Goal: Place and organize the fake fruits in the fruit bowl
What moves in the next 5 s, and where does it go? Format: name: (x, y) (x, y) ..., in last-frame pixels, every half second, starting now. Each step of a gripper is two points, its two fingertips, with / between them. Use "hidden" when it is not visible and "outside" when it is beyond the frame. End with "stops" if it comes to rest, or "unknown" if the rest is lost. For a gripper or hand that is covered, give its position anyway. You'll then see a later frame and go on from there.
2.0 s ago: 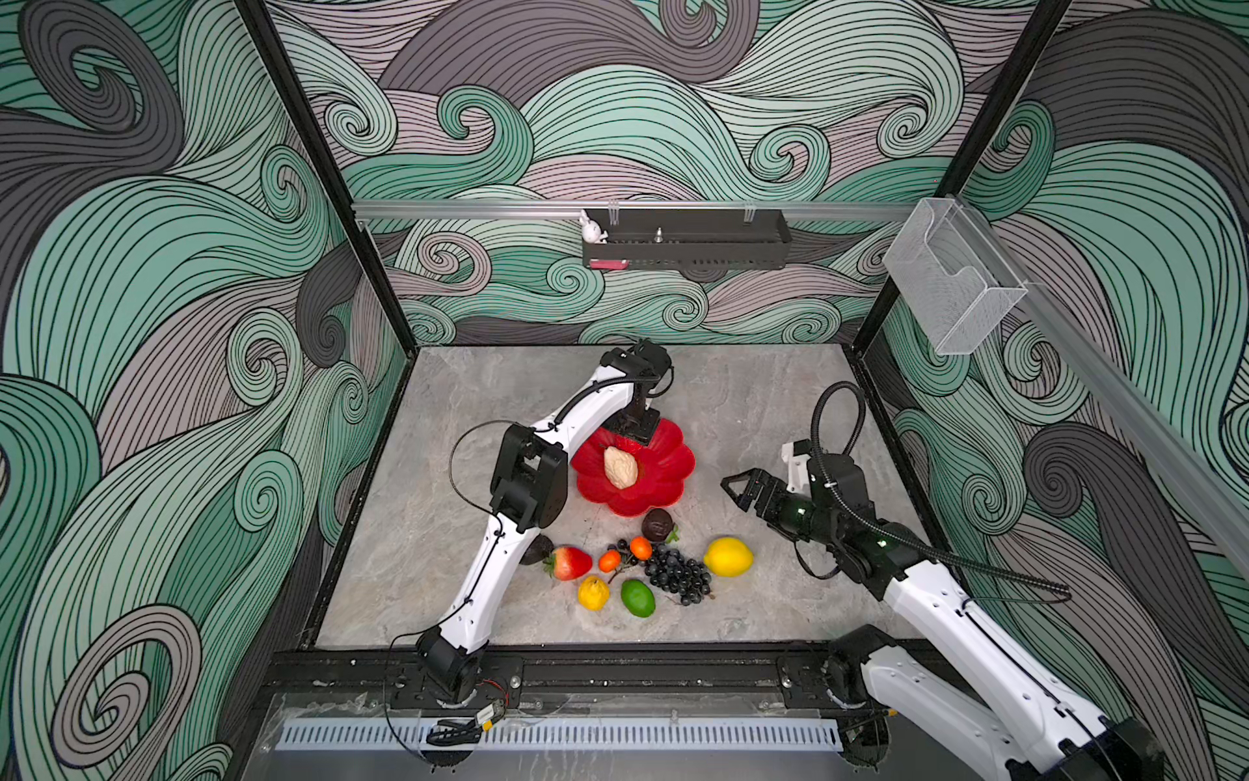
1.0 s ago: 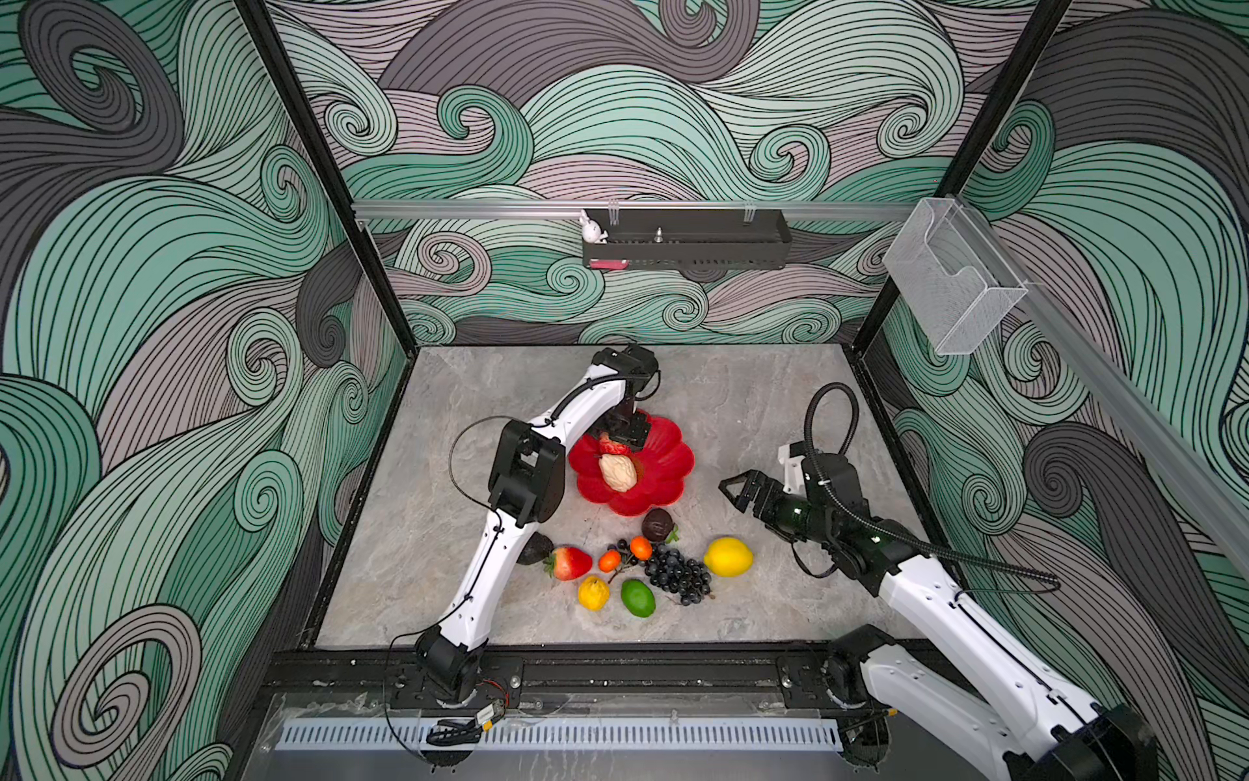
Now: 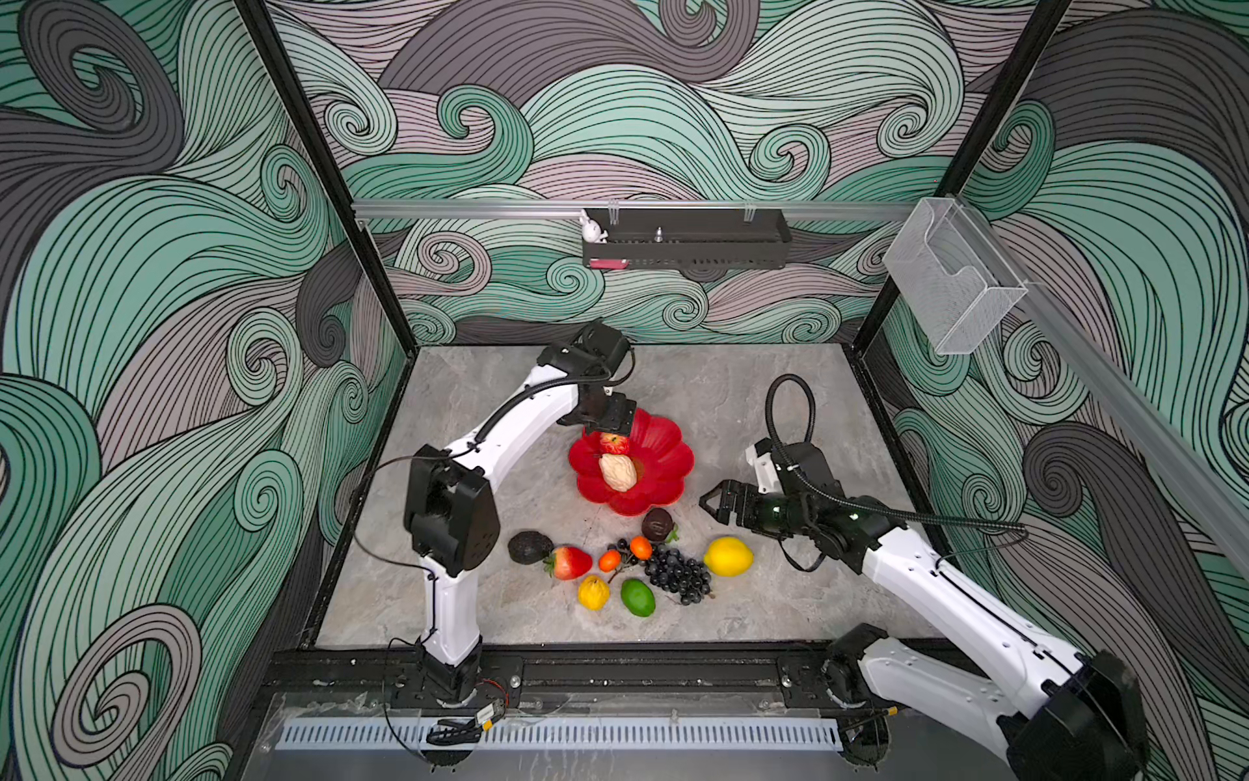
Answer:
dark purple mangosteen with green top: (658, 525) (658, 525) (658, 525) (664, 523) (672, 521) (675, 520) (702, 510) (708, 482) (694, 464) (683, 458) (681, 456)
robot's left gripper: (580, 421)/(624, 428) (513, 493)/(561, 491) (508, 489)/(555, 485) (513, 487)/(560, 484) (516, 487)/(563, 485) (518, 488)/(564, 485) (524, 487)/(570, 485) (582, 477)/(618, 484) (649, 477)/(678, 496) (660, 466)/(679, 477) (665, 469)/(675, 475)
robot's right gripper: (701, 503)/(738, 515) (667, 523)/(706, 524) (653, 527)/(691, 525) (647, 524)/(682, 518) (660, 522)/(694, 517) (663, 521)/(690, 517) (693, 508)/(719, 512) (707, 467)/(725, 482) (693, 444)/(701, 467) (680, 437)/(684, 462) (680, 438)/(683, 462)

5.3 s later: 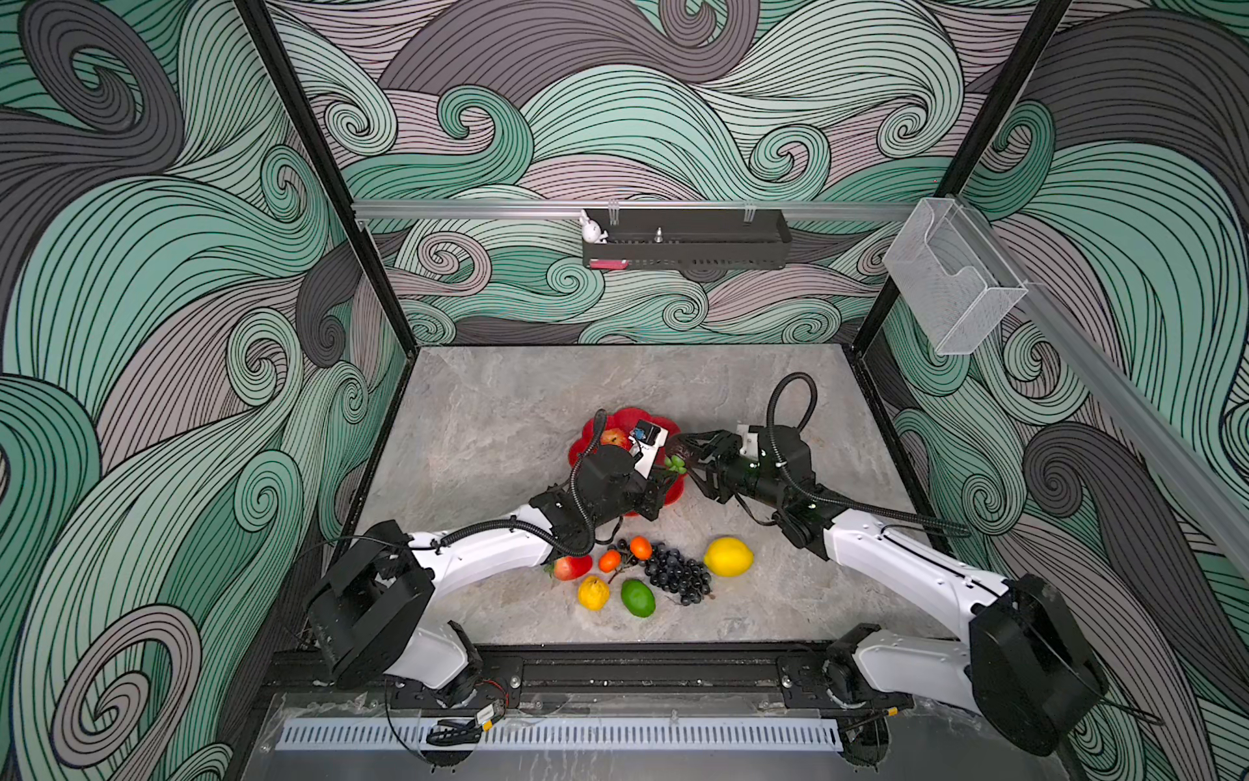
dark purple mangosteen with green top: (679, 455) (679, 453) (676, 453) (662, 452) (657, 451) stops
robot's left gripper: (665, 469)/(675, 475) (670, 470)/(675, 473) (671, 471)/(674, 473) (659, 462)/(662, 464) (651, 456)/(654, 457) (653, 451)/(657, 452) (648, 453)/(652, 454) (645, 454)/(651, 455) stops
robot's right gripper: (680, 438)/(683, 463) (681, 437)/(684, 461) (682, 438)/(689, 469) (725, 447)/(749, 474) (741, 483)/(773, 505) (743, 494)/(775, 516) stops

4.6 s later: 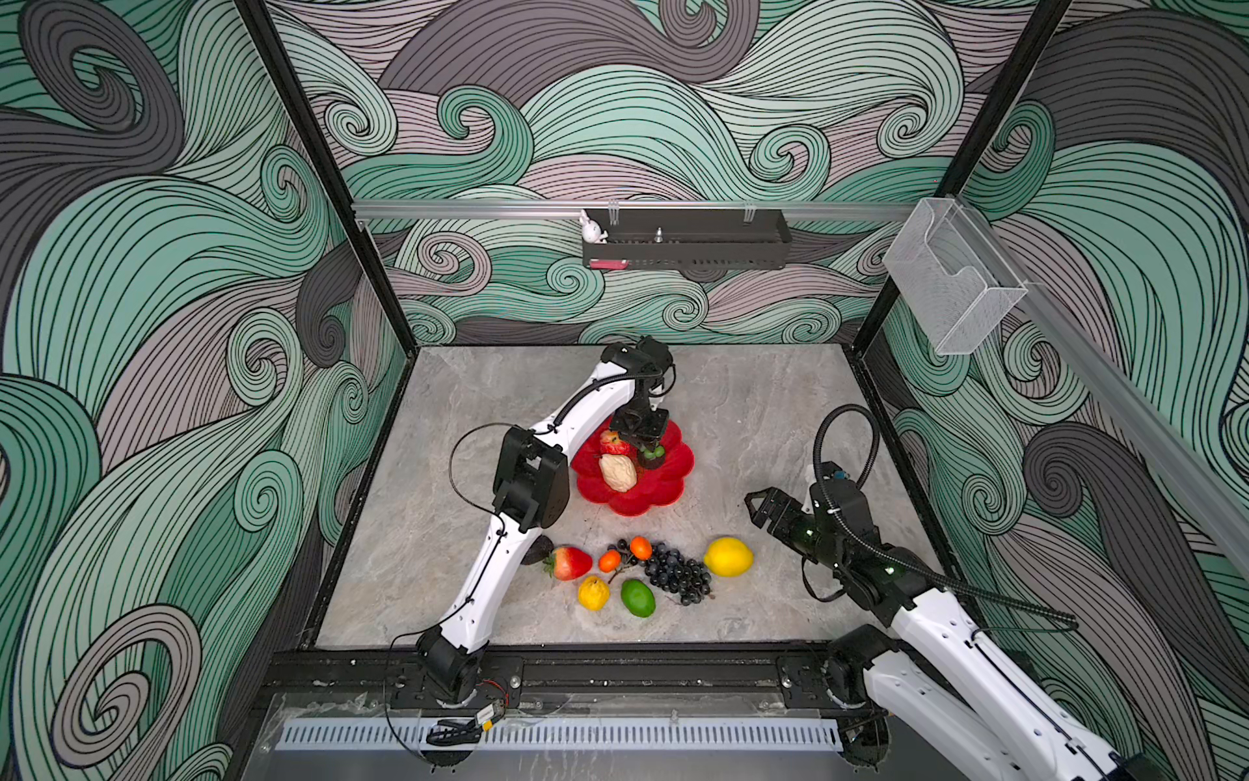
dark avocado: (531, 547) (531, 547) (531, 547) (531, 547) (531, 547) (531, 547) (531, 547) (530, 546) (529, 545) (538, 503) (609, 453)
robot's left gripper: (641, 446)/(655, 449) (635, 446)/(655, 449) (543, 461)/(574, 466) (404, 478)/(452, 471) (378, 498)/(430, 488) (368, 502)/(421, 489) (368, 503)/(421, 490) (368, 502)/(421, 490) (368, 502)/(421, 490) (374, 500)/(429, 487) (482, 461)/(528, 464)
robot's right gripper: (747, 498)/(781, 521) (738, 503)/(775, 522) (680, 535)/(720, 528) (595, 553)/(630, 523) (563, 578)/(587, 536) (522, 569)/(543, 526) (518, 557)/(535, 522) (516, 550)/(533, 520) (518, 550)/(532, 528) (524, 517)/(540, 500) (594, 430)/(614, 429)

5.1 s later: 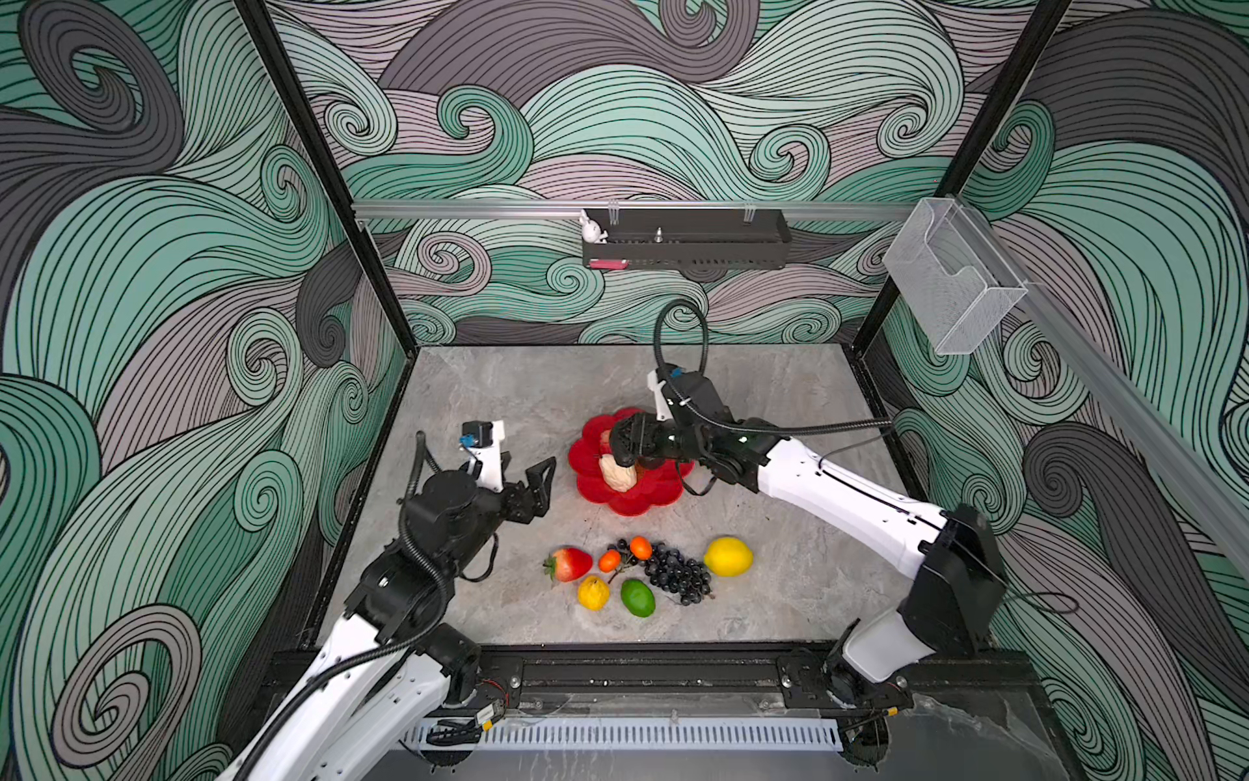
dark avocado: (626, 443) (684, 439) (688, 440) (682, 444) (675, 445) (667, 442) (663, 446) (658, 456) (657, 463) stops
robot's left gripper: (513, 455)/(555, 460) (630, 456)/(662, 478) (660, 452)/(693, 480) (669, 443)/(695, 464) (672, 440)/(693, 457) (660, 441)/(680, 457) (654, 448)/(672, 461) (647, 463)/(665, 474) (648, 469)/(664, 480) (647, 476)/(664, 489) (645, 477)/(664, 491)
robot's right gripper: (618, 431)/(637, 434) (687, 427)/(701, 438) (691, 426)/(700, 440) (683, 432)/(691, 446) (679, 433)/(687, 449) (704, 433)/(725, 456) (750, 468)/(783, 485) (753, 484)/(787, 501) stops

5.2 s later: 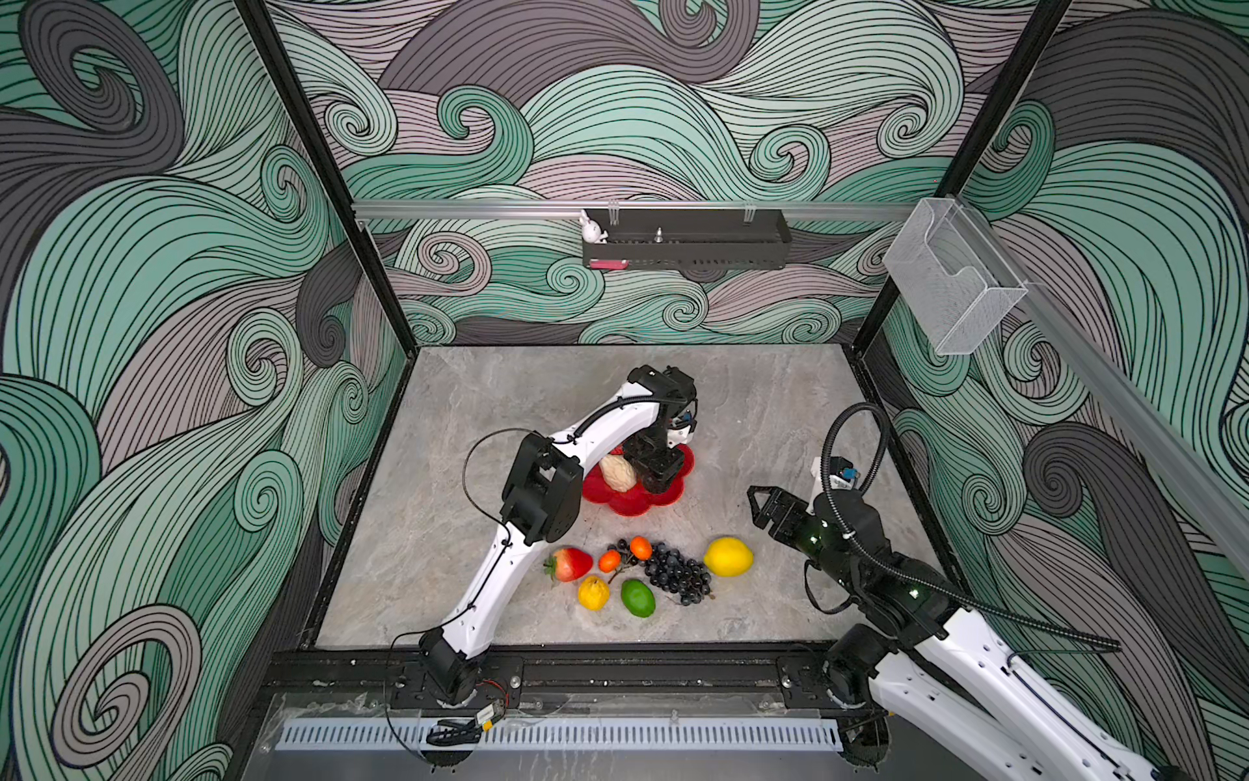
robot's left gripper: (646, 476)/(665, 490) (640, 480)/(663, 497) (642, 479)/(664, 495) (645, 480)/(668, 494) (639, 473)/(663, 488) (640, 469)/(666, 485) (640, 463)/(668, 479) (595, 471)/(629, 488) (572, 478)/(610, 492) stops
robot's right gripper: (750, 490)/(785, 507) (750, 491)/(784, 510) (749, 492)/(783, 510) (748, 493)/(782, 511) (748, 493)/(782, 511) (746, 494)/(780, 512) (740, 510)/(778, 525) (739, 538)/(778, 557) (727, 566)/(770, 580) (723, 563)/(771, 571) (711, 538)/(761, 539)

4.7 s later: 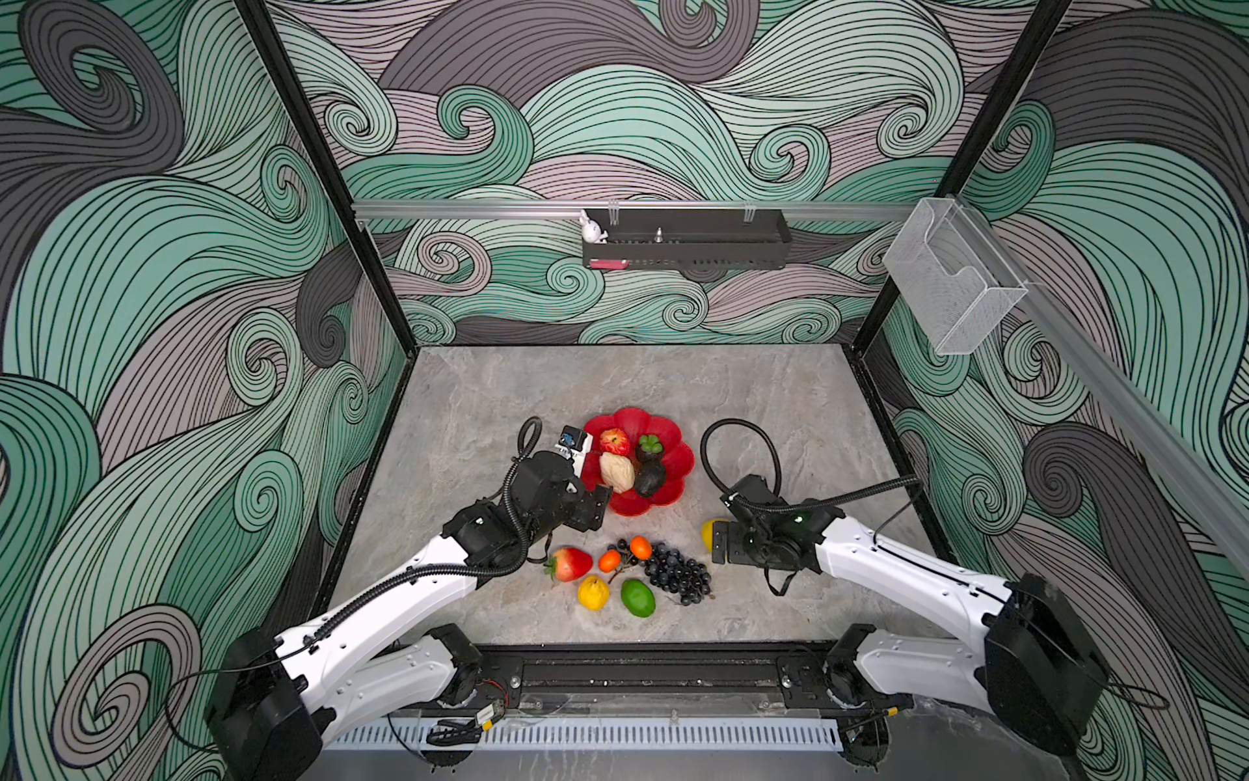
large yellow lemon: (720, 539) (720, 539) (719, 539) (721, 526) (724, 510) (707, 495) (690, 481) (687, 479) (681, 480) (680, 478) (677, 471)
robot's left gripper: (572, 476)/(610, 489) (572, 476)/(611, 490) (572, 477)/(611, 490) (574, 480)/(613, 493) (601, 483)/(636, 499) (654, 477)/(685, 504) (661, 475)/(695, 501) (664, 474)/(696, 498) (669, 476)/(693, 494) (669, 476)/(693, 494) (660, 454)/(684, 473)
robot's right gripper: (716, 546)/(766, 552) (706, 537)/(753, 540) (694, 528)/(732, 539) (698, 525)/(724, 533) (711, 492)/(732, 505) (696, 458)/(707, 475) (685, 458)/(694, 476) (682, 461)/(691, 478) (675, 463)/(684, 480) (674, 463)/(686, 482) (722, 462)/(746, 481)

